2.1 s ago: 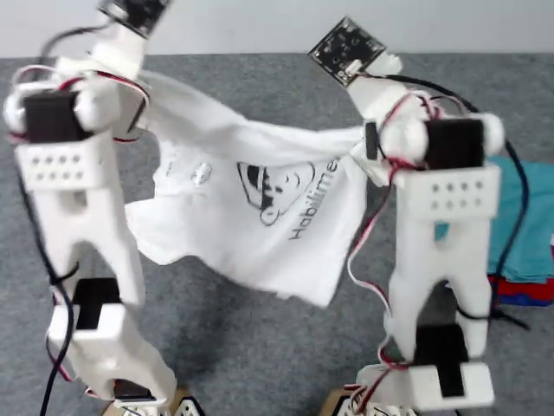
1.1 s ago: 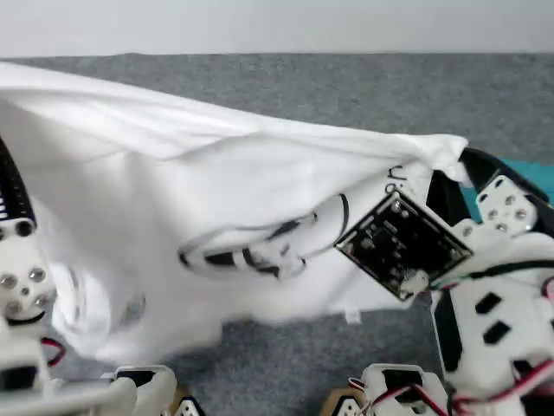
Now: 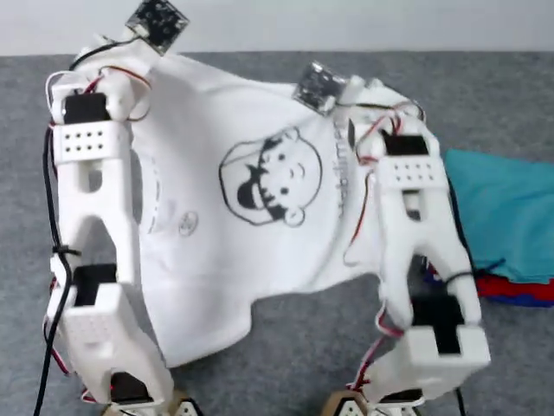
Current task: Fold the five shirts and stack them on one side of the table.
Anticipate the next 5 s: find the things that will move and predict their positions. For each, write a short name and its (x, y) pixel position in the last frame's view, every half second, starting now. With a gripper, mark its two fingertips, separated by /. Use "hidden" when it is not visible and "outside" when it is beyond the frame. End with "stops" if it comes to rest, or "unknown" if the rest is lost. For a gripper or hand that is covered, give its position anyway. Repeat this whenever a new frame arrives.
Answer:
white printed T-shirt: (246, 199) (245, 211) (244, 229) (245, 240) stops
left gripper: (126, 61)/(131, 59) (129, 105)/(134, 102) (139, 168)/(144, 165) (158, 262)/(163, 260) (165, 304)/(173, 301) (160, 300)/(179, 296) (153, 242)/(168, 245) (146, 218)/(158, 221) (126, 222)/(137, 225) (141, 251)/(151, 252) (157, 279)/(165, 279)
right gripper: (362, 109)/(366, 104) (349, 129)/(354, 124) (343, 161)/(348, 156) (354, 199)/(361, 194) (371, 219)/(380, 213) (377, 213)/(395, 202) (373, 182)/(390, 170) (353, 179)/(365, 170) (376, 180)/(385, 174) (386, 183)/(395, 177) (397, 185)/(405, 180)

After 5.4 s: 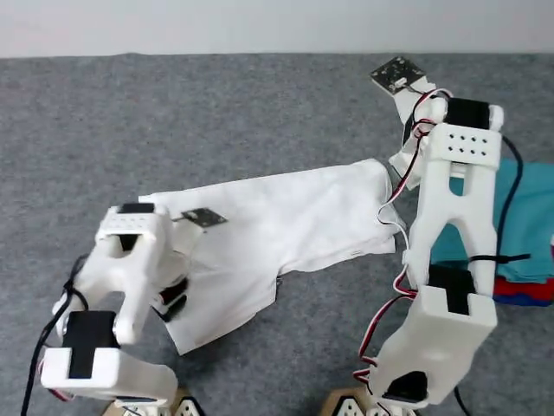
left gripper: (170, 302)/(177, 300) (203, 298)/(210, 295) (198, 309)/(205, 306) (182, 290)/(189, 288) (179, 296)/(186, 293) (177, 302)/(184, 299) (175, 286)/(182, 284) (164, 252)/(172, 253) (150, 239)/(158, 241) (143, 233)/(151, 235) (142, 236)/(149, 237)
right gripper: (405, 187)/(413, 182) (405, 192)/(413, 187) (410, 194)/(418, 189) (410, 194)/(418, 189) (410, 194)/(418, 189) (410, 194)/(418, 189) (398, 192)/(406, 187) (365, 183)/(373, 178) (367, 182)/(374, 177) (365, 182)/(373, 177) (371, 213)/(379, 209)

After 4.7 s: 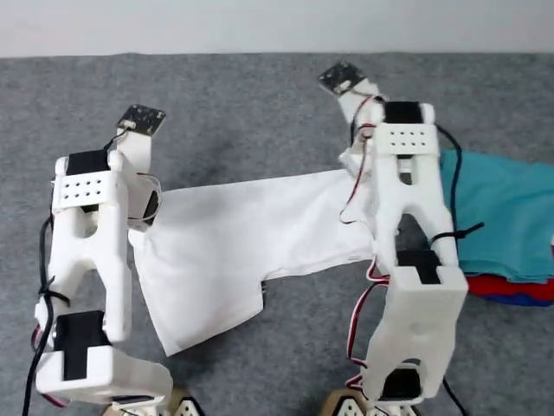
left gripper: (141, 231)/(149, 232) (142, 239)/(150, 241) (142, 240)/(150, 242) (143, 242)/(150, 243) stops
right gripper: (362, 182)/(370, 177) (377, 234)/(385, 230) (371, 229)/(379, 224) (365, 223)/(373, 219) (363, 220)/(371, 216) (376, 225)/(383, 221) (375, 225)/(383, 221) (374, 225)/(382, 221) (368, 223)/(376, 218) (354, 216)/(362, 211) (352, 212)/(359, 208)

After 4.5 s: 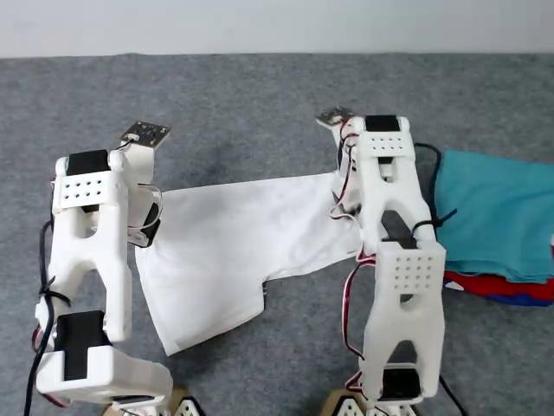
left gripper: (143, 245)/(151, 247) (143, 245)/(151, 247) (143, 245)/(151, 247) (143, 245)/(151, 247) (143, 245)/(151, 247) (143, 245)/(151, 247) (142, 247)/(150, 248) (141, 250)/(149, 252) (140, 254)/(147, 256) (137, 240)/(145, 242) (144, 221)/(151, 223)
right gripper: (354, 216)/(362, 211) (352, 212)/(359, 208) (354, 213)/(362, 209) (360, 218)/(368, 213) (372, 224)/(380, 219) (388, 228)/(396, 224) (383, 231)/(391, 226) (355, 240)/(363, 235) (327, 249)/(335, 244) (319, 234)/(326, 229) (363, 186)/(370, 181)

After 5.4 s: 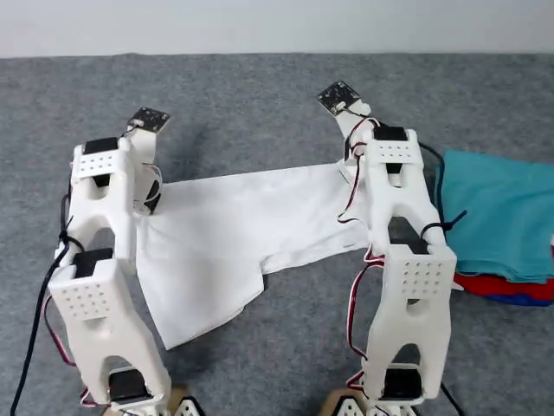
left gripper: (138, 213)/(146, 215) (146, 209)/(154, 211) (174, 240)/(182, 242) (13, 279)/(21, 276) (0, 325)/(3, 322) (10, 323)/(16, 322) (7, 335)/(12, 332) (0, 343)/(3, 340) stops
right gripper: (358, 180)/(366, 175) (354, 195)/(362, 190) (352, 224)/(360, 218) (297, 246)/(305, 240) (213, 281)/(220, 271) (176, 310)/(183, 295) (170, 323)/(177, 305) (169, 323)/(177, 304) (166, 326)/(172, 310) (162, 332)/(166, 322) (165, 337)/(169, 327)

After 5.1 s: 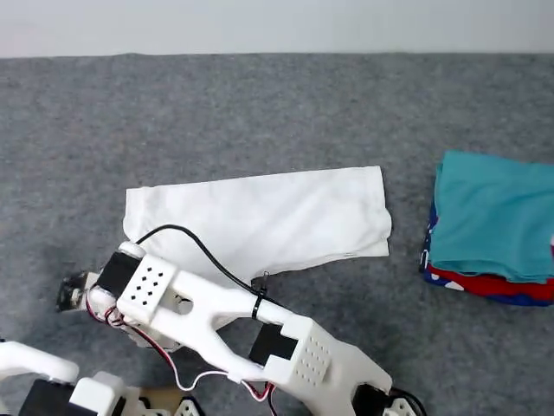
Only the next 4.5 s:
white printed T-shirt: (238, 241) (238, 241) (238, 241) (238, 242) (237, 242) (246, 232) (253, 226) stops
right gripper: (166, 338)/(171, 328) (177, 337)/(183, 320) (182, 338)/(188, 318) (183, 335)/(187, 318) (181, 317)/(183, 312) (181, 270)/(184, 265) (188, 240)/(191, 235) (205, 220)/(215, 206) (183, 237)/(189, 226) (178, 243)/(183, 234)

